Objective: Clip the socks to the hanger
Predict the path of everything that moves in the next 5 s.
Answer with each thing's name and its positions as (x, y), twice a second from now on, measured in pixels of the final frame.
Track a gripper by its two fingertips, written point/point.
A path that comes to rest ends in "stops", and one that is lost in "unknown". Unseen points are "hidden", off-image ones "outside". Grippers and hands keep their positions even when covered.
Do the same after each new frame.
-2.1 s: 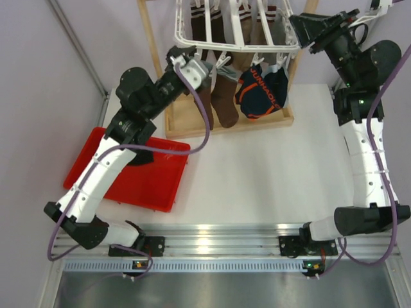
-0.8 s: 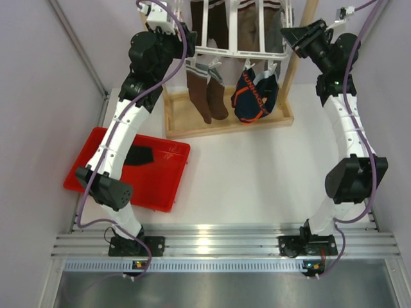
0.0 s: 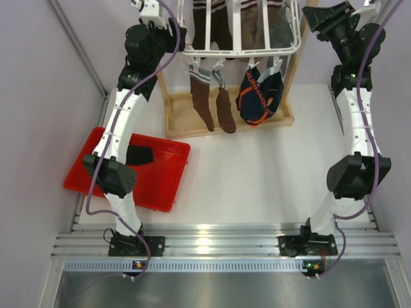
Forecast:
white clip hanger: (238, 18) (238, 18) (235, 20) (233, 22) (229, 22) (225, 22) (223, 24) (223, 25) (223, 22) (223, 23) (221, 18)
robot's left gripper: (167, 28)/(184, 29) (167, 27)/(184, 29) (164, 28)/(182, 30) (166, 28)/(187, 34) (253, 60)/(269, 81) (254, 50)/(271, 71) (260, 51)/(276, 69) (262, 59)/(268, 67) (255, 63)/(260, 72) (235, 48)/(239, 57) (217, 34)/(220, 42)
robot's right gripper: (306, 7)/(311, 12) (293, 20)/(297, 24) (291, 28)/(291, 29) (284, 31)/(284, 32) (281, 34)/(281, 34) (276, 39)/(277, 40) (271, 42)/(271, 42) (268, 43)/(270, 45) (298, 9)/(303, 12) (299, 2)/(305, 5) (294, 8)/(298, 8)

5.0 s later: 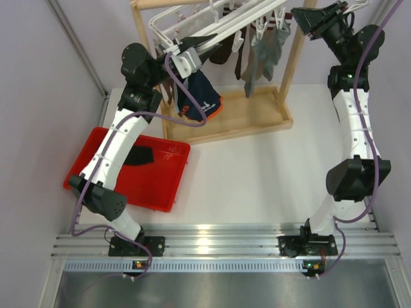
white clip hanger: (221, 18) (222, 21) (220, 26) (217, 28) (217, 31) (222, 32) (223, 33) (222, 32) (222, 32) (222, 32) (218, 29)
robot's left gripper: (216, 34)/(220, 42) (216, 43)/(219, 50) (217, 46)/(219, 53) (205, 41)/(214, 58) (177, 56)/(194, 72) (172, 44)/(186, 52) (182, 70)/(195, 82) (220, 72)/(230, 81) (219, 63)/(225, 68) (226, 67)/(230, 72) (226, 66)/(228, 68)
robot's right gripper: (293, 8)/(296, 8) (253, 45)/(256, 38) (233, 52)/(237, 43) (228, 51)/(229, 50) (228, 53)/(229, 52) (223, 58)/(224, 57) (221, 58)/(221, 57) (220, 61)/(220, 60) (220, 60)/(220, 59) (220, 61)/(220, 60) (218, 66)/(219, 58)

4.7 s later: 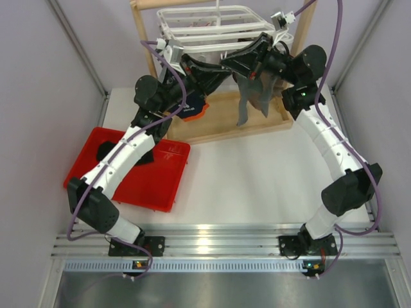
white clip hanger: (221, 31) (216, 27) (212, 31) (208, 36) stops
robot's left gripper: (228, 67)/(230, 70) (225, 65)/(227, 68) (223, 67)/(227, 72) (221, 73)/(225, 77) (221, 75)/(225, 79) (222, 75)/(226, 80) (222, 76)/(226, 80) (223, 76)/(226, 80) (214, 83)/(226, 100) (136, 105)/(147, 111) (132, 146)/(137, 148)
robot's right gripper: (220, 61)/(220, 60) (218, 66)/(220, 57) (216, 61)/(221, 58) (213, 62)/(221, 61) (215, 64)/(227, 62) (219, 67)/(229, 67) (224, 71)/(228, 71) (227, 67)/(229, 67) (228, 66)/(228, 66) stops

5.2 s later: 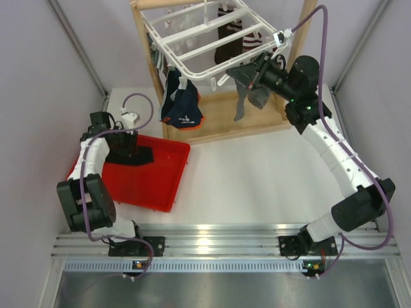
black sock: (121, 153) (121, 153) (123, 153) (128, 147) (140, 136) (171, 148) (218, 130) (212, 122) (212, 117) (214, 116) (217, 115)
robot's left gripper: (133, 150)/(138, 152) (137, 154)/(143, 157) (140, 156)/(142, 157) (139, 149)/(139, 149) (136, 127)/(136, 127) (169, 142)/(169, 142) (216, 126)/(216, 126) (211, 106)/(211, 106) (213, 102)/(213, 102) (213, 98)/(213, 98) (217, 95)/(217, 95)

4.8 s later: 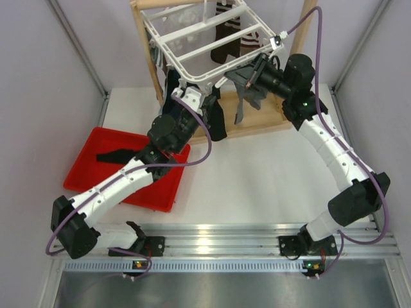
black sock: (216, 116) (219, 113) (221, 107) (222, 100) (222, 104) (220, 102) (218, 101) (226, 108) (226, 110) (227, 108) (230, 111)
robot's left gripper: (215, 97)/(215, 97) (220, 94)/(220, 94) (220, 91)/(220, 91) (205, 95)/(217, 102) (193, 92)/(209, 100) (198, 86)/(215, 97) (205, 86)/(214, 92) (207, 89)/(210, 92) (204, 91)/(206, 94) (208, 97)/(209, 100) (211, 101)/(212, 103)
robot's right gripper: (227, 73)/(227, 73) (227, 73)/(227, 73) (226, 72)/(230, 75) (227, 72)/(230, 74) (227, 73)/(230, 74) (226, 74)/(229, 75) (226, 74)/(229, 75) (225, 78)/(231, 78) (225, 85)/(229, 83) (227, 98)/(227, 91) (216, 100)/(215, 93)

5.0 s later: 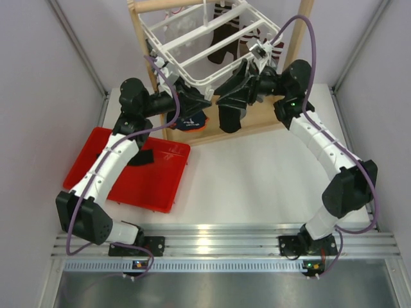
robot's left gripper: (212, 101)/(212, 103) (212, 102)/(212, 105) (213, 103)/(214, 105) (212, 102)/(213, 105) (198, 98)/(209, 110) (201, 89)/(213, 97) (201, 87)/(213, 95) (206, 89)/(210, 91) (202, 93)/(205, 97) stops
robot's right gripper: (216, 101)/(214, 93) (212, 100)/(210, 91) (211, 98)/(210, 88) (207, 90)/(207, 89) (202, 85)/(202, 85) (206, 84)/(206, 84) (207, 86)/(207, 86) (206, 87)/(209, 84) (207, 96)/(211, 91) (206, 92)/(210, 90) (205, 89)/(208, 85)

